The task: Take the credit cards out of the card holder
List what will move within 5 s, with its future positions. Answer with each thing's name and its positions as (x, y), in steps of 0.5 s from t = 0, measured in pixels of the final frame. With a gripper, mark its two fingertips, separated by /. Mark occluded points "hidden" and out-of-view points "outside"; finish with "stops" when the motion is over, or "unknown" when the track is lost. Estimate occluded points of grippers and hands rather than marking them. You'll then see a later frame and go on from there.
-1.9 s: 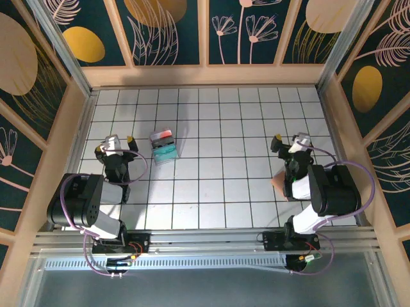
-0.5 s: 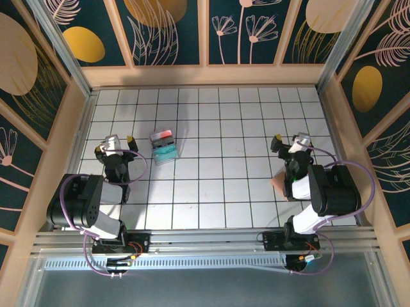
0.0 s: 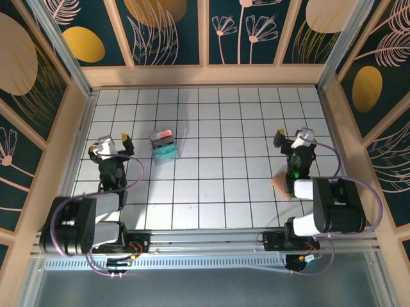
pink leather card holder: (286, 185) (286, 185) (286, 185) (284, 185) (275, 182) (270, 180) (270, 177) (270, 177) (264, 173) (254, 164) (243, 154)
robot's left gripper: (98, 143)/(122, 134) (94, 135)/(116, 124) (132, 136)/(153, 129) (147, 136)/(167, 129) (153, 132)/(173, 125) (160, 128)/(180, 123) (165, 129)/(185, 124) (166, 129)/(185, 124) (167, 130)/(187, 125) (195, 148)/(213, 149) (221, 154)/(236, 159)
robot's right gripper: (284, 131)/(306, 136) (294, 123)/(315, 133) (289, 155)/(308, 169) (286, 171)/(301, 188) (269, 173)/(283, 188) (262, 170)/(277, 182) (263, 167)/(281, 178) (264, 169)/(280, 178) (260, 165)/(272, 171) (250, 156)/(261, 162) (238, 146)/(250, 151)

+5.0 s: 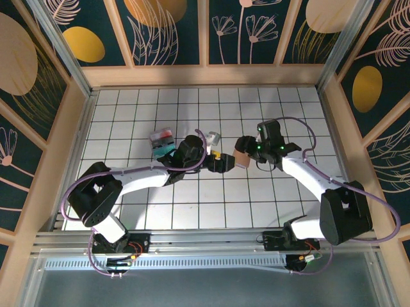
pink leather card holder: (243, 154) (237, 150) (235, 149) (231, 146) (225, 136) (225, 137) (225, 138) (225, 138) (226, 139) (228, 138) (224, 136)
robot's left gripper: (221, 154)/(236, 159) (224, 154)/(235, 157) (229, 154)/(233, 155) (225, 152)/(227, 153) (219, 143)/(220, 144) (220, 145)/(221, 146) (219, 145)/(220, 146) (219, 144)/(220, 145) (218, 143)/(222, 147) (223, 139)/(226, 142) (221, 138)/(223, 139)
robot's right gripper: (238, 146)/(250, 151) (232, 142)/(243, 147) (230, 142)/(241, 146) (232, 130)/(250, 136) (233, 128)/(243, 128) (227, 128)/(234, 126) (228, 130)/(237, 129) (227, 129)/(235, 129) (223, 130)/(226, 129) (224, 130)/(228, 129) (225, 126)/(234, 125)

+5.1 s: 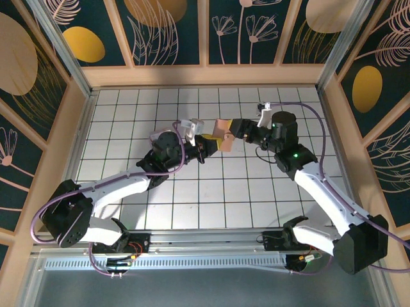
pink leather card holder: (223, 135) (221, 133) (219, 131) (217, 132) (216, 133) (216, 133) (216, 133) (216, 133) (215, 132) (214, 130) (213, 127)
robot's left gripper: (219, 138)/(220, 139) (215, 135)/(217, 136) (214, 134)/(216, 135) (213, 137)/(215, 138) (212, 136)/(214, 137) (212, 135)/(213, 136) (212, 136)/(214, 136) (212, 136)/(214, 136) (211, 135)/(212, 136) (209, 131)/(211, 132) (208, 130)/(209, 131)
robot's right gripper: (229, 123)/(239, 124) (227, 130)/(231, 132) (219, 128)/(227, 131) (218, 131)/(226, 133) (219, 132)/(226, 133) (215, 131)/(226, 132) (219, 132)/(223, 132) (222, 132)/(222, 132) (221, 131)/(221, 131) (232, 131)/(232, 131) (234, 132)/(246, 133)

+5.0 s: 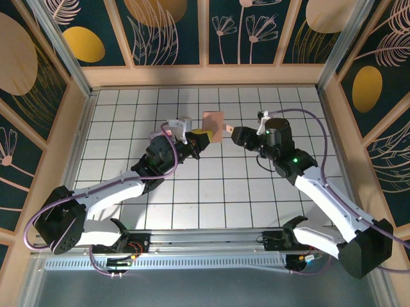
pink leather card holder: (213, 127) (216, 128) (219, 129) (222, 130) (223, 131) (223, 131) (226, 128) (227, 129) (222, 133) stops
robot's left gripper: (208, 130)/(210, 131) (211, 130)/(213, 131) (214, 132)/(215, 132) (217, 134)/(217, 135) (219, 135)/(219, 136) (220, 135)/(224, 143) (221, 133)/(228, 142) (220, 132)/(230, 140) (220, 135)/(231, 142) (223, 137)/(226, 139) (220, 133)/(221, 134)
robot's right gripper: (234, 132)/(246, 133) (226, 137)/(237, 133) (233, 136)/(239, 133) (232, 138)/(235, 134) (233, 138)/(234, 137) (234, 136)/(234, 136) (237, 133)/(237, 133) (238, 133)/(238, 133) (235, 137)/(235, 137) (235, 136)/(235, 136) (231, 134)/(240, 133)

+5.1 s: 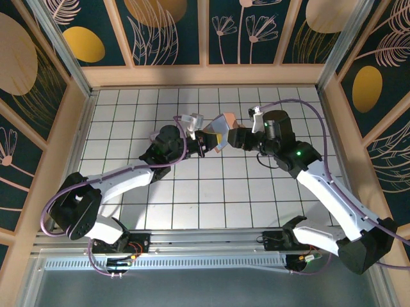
pink leather card holder: (222, 132) (227, 134) (231, 135) (233, 136) (235, 135) (234, 135) (233, 135) (233, 136) (233, 136) (230, 141) (228, 150)
robot's left gripper: (219, 134)/(220, 134) (222, 138)/(223, 139) (223, 139)/(225, 140) (223, 137)/(226, 139) (223, 136)/(224, 136) (222, 133)/(222, 134) (222, 135)/(222, 135) (222, 136)/(222, 136) (220, 135)/(226, 138) (220, 137)/(223, 138) (213, 157)/(213, 157)
robot's right gripper: (229, 135)/(239, 133) (229, 131)/(242, 130) (237, 135)/(238, 135) (238, 134)/(239, 134) (239, 133)/(240, 133) (238, 132)/(244, 132) (234, 131)/(245, 131) (241, 132)/(244, 132) (242, 132)/(243, 132) (241, 134)/(242, 134) (249, 141)/(257, 143)

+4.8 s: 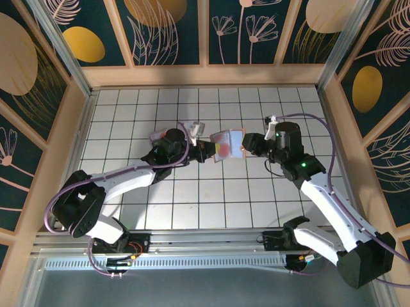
pink leather card holder: (228, 145) (227, 157) (226, 169) (226, 171) (225, 171) (223, 172) stops
robot's left gripper: (218, 144)/(218, 144) (215, 168)/(215, 168) (215, 170)/(215, 170) (214, 169)/(214, 169) (208, 169)/(215, 169) (196, 166)/(210, 166) (198, 162)/(209, 162) (203, 168)/(210, 168) (208, 163)/(215, 164) (206, 163)/(211, 163) (210, 167)/(213, 167)
robot's right gripper: (244, 138)/(249, 139) (242, 148)/(251, 150) (224, 167)/(227, 167) (237, 170)/(238, 170) (244, 166)/(245, 166) (245, 167)/(245, 167) (244, 169)/(244, 169) (248, 162)/(248, 162) (239, 163)/(242, 164) (228, 167)/(232, 169) (225, 171)/(228, 172)

